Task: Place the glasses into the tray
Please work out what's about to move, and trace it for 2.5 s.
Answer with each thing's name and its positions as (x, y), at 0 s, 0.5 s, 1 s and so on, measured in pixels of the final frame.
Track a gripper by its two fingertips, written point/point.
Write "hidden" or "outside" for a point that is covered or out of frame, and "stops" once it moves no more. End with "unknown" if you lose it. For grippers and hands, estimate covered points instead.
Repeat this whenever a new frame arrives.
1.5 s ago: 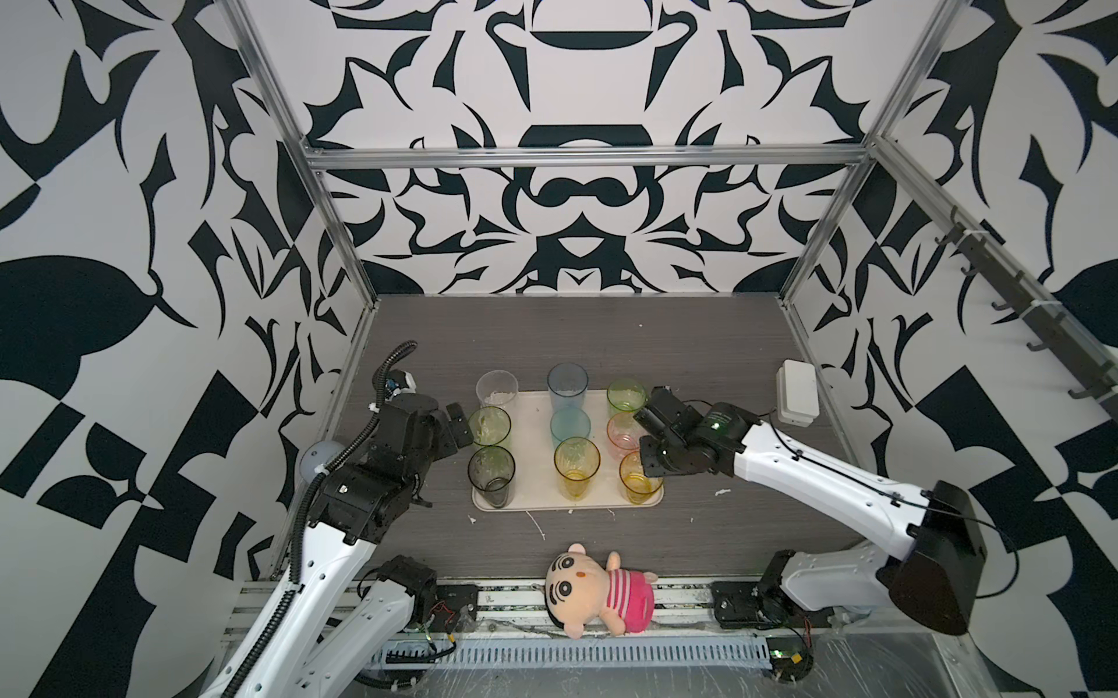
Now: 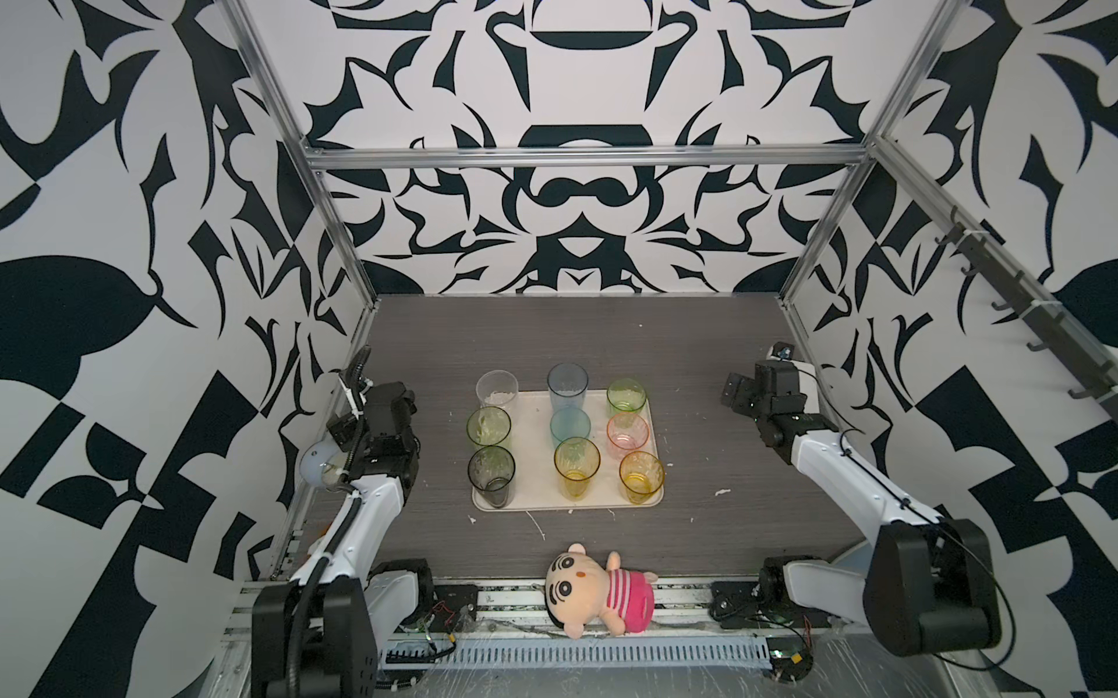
robot's left gripper: (335, 414)/(382, 388) (356, 415)/(401, 394) (379, 411)/(422, 394) (388, 410)/(430, 396) stops
robot's right gripper: (733, 384)/(779, 398) (727, 392)/(772, 403) (720, 397)/(763, 403) (712, 401)/(754, 404) stops

